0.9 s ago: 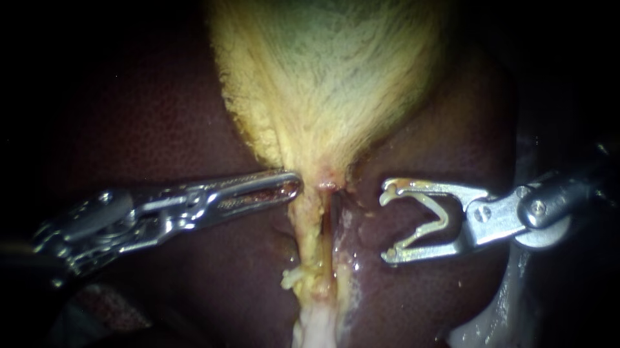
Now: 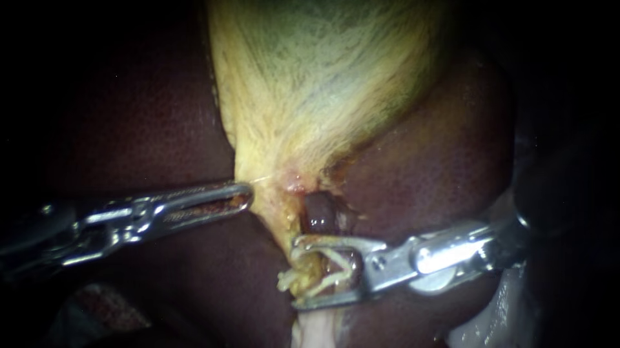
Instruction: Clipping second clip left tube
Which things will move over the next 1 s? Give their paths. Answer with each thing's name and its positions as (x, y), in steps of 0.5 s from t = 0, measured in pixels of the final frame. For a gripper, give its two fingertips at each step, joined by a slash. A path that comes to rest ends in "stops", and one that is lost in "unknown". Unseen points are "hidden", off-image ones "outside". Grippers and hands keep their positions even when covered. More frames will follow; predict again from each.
white surgical clip: (325, 271) (326, 254) (317, 259)
right gripper: (294, 241)/(294, 304) (299, 226)/(298, 285) (297, 232)/(291, 291)

